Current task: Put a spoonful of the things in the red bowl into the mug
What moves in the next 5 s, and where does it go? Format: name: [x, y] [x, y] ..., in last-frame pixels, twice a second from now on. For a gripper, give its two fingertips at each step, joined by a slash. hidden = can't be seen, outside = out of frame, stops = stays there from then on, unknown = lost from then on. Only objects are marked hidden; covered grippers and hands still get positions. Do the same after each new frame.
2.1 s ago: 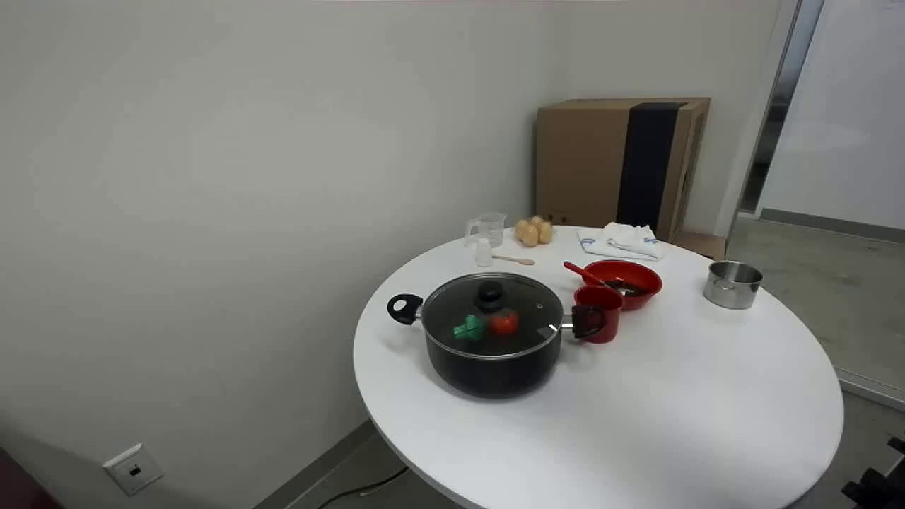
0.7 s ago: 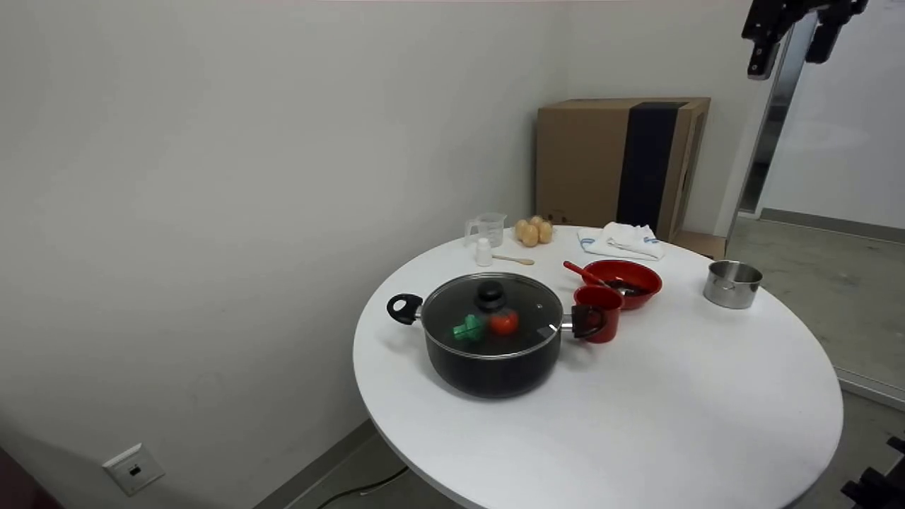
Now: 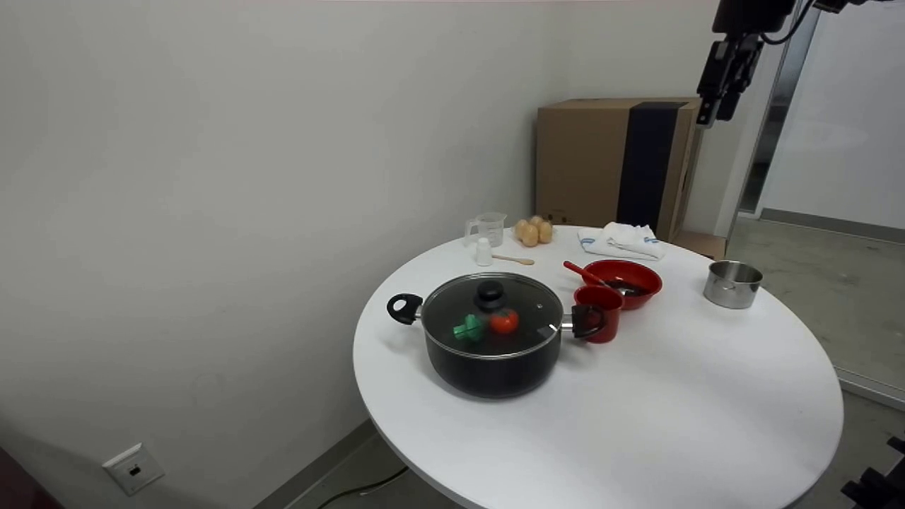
gripper: [722, 120]/[703, 129] [725, 119]/[705, 129] [647, 91]/[636, 102] [602, 134]/[604, 143] [591, 163]/[595, 175] [574, 183]/[576, 197] [574, 199]/[573, 211] [572, 205]/[572, 217] [571, 190]/[570, 202] [562, 218]/[558, 230] [570, 273]/[567, 288]

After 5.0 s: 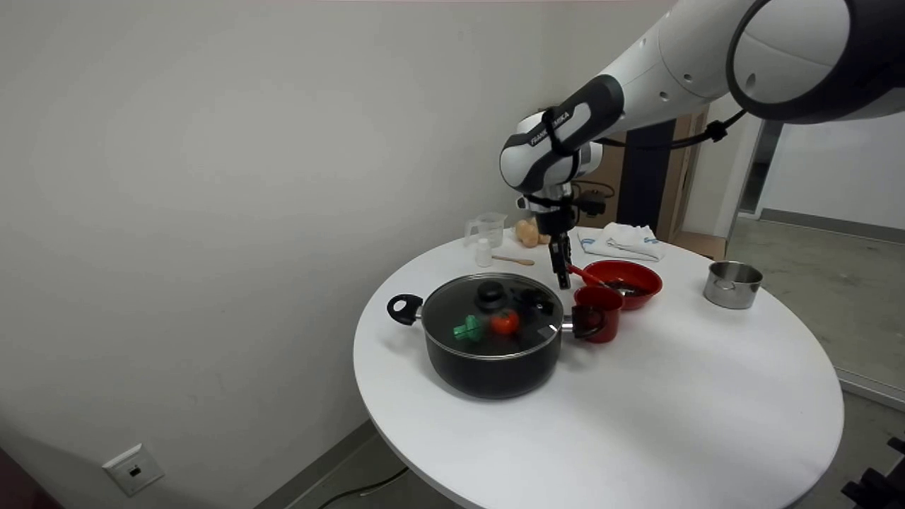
gripper: [570, 273]/[567, 288] [576, 281]/[578, 300] [585, 261]/[595, 279] [603, 253]/[621, 268] [579, 259]/[595, 274] [564, 277]/[579, 293] [562, 275]/[575, 290] [564, 277]/[574, 290] [572, 269]/[581, 281] [573, 271]/[576, 274] [573, 271]/[575, 274]

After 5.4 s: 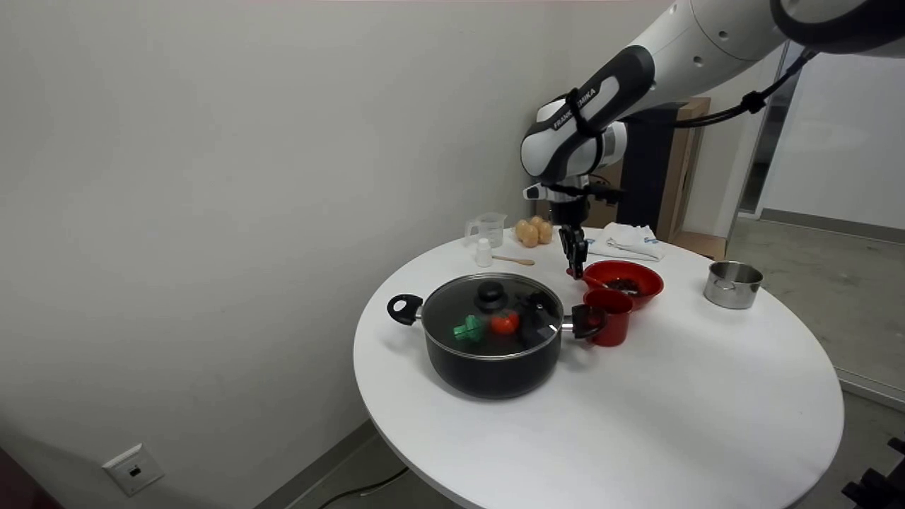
red-handled metal spoon: [602, 284] [612, 290] [622, 296] [621, 289] [611, 273] [606, 270] [600, 266] [580, 261] [563, 262] [557, 269] [563, 280]
red bowl: [624, 286] [632, 291] [641, 296] stops
gripper: [577, 276]/[580, 279] [581, 283]/[584, 285] [594, 288]/[597, 290] [592, 280]/[595, 282] [581, 266]/[583, 267] [581, 267]/[585, 268] [568, 263]/[571, 265] [546, 258]/[550, 259] [523, 259]/[527, 260] [521, 267]/[524, 268] [526, 276]/[530, 277]

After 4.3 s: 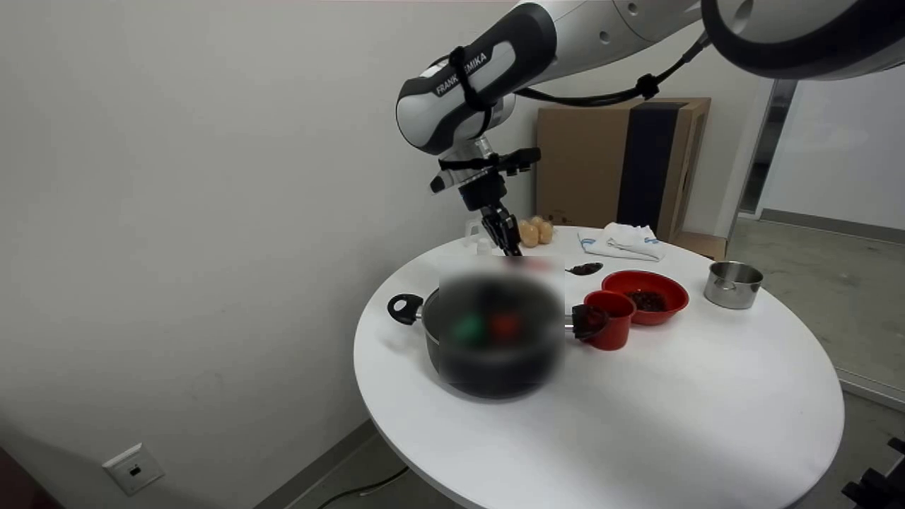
red-handled metal spoon: [554, 266] [562, 275] [566, 290] [570, 291] [576, 283] [591, 278] [584, 287] [577, 290] [576, 278] [573, 272] [568, 273]
gripper: [519, 265]/[522, 266] [525, 272]/[529, 273] [530, 284]/[533, 286] [537, 281]/[540, 283] [546, 267]/[551, 270] [565, 258]/[571, 261] [563, 269]/[571, 271] [547, 278]/[555, 281] [549, 259]/[557, 261] [550, 251]/[557, 253] [541, 250]/[548, 253]

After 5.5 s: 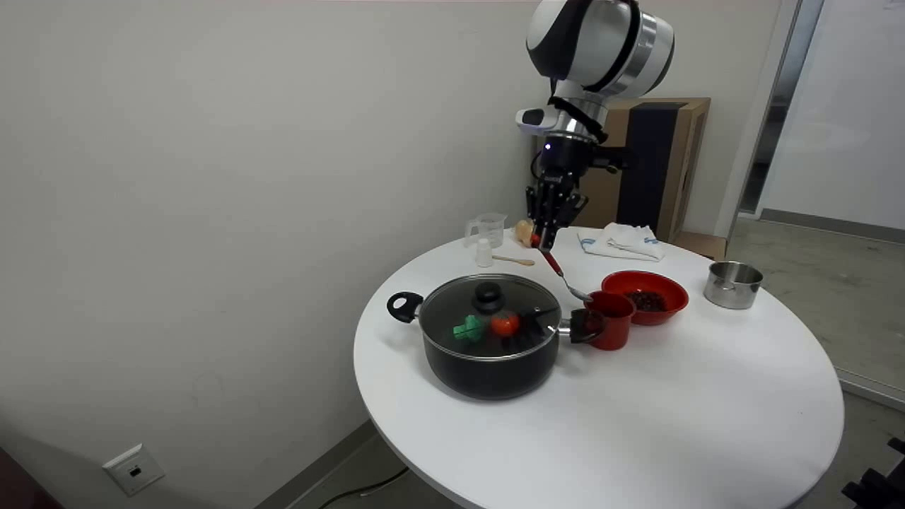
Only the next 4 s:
red-handled metal spoon: [561, 274] [597, 269] [638, 255] [624, 270] [610, 286] stops
gripper: [537, 249]/[544, 252] [569, 246]/[575, 249] [605, 233]/[609, 235] [597, 250]/[599, 252] [579, 271]/[580, 273] [575, 269]/[579, 275] [577, 231]/[579, 237] [574, 216]/[563, 222] [586, 181]/[559, 188]

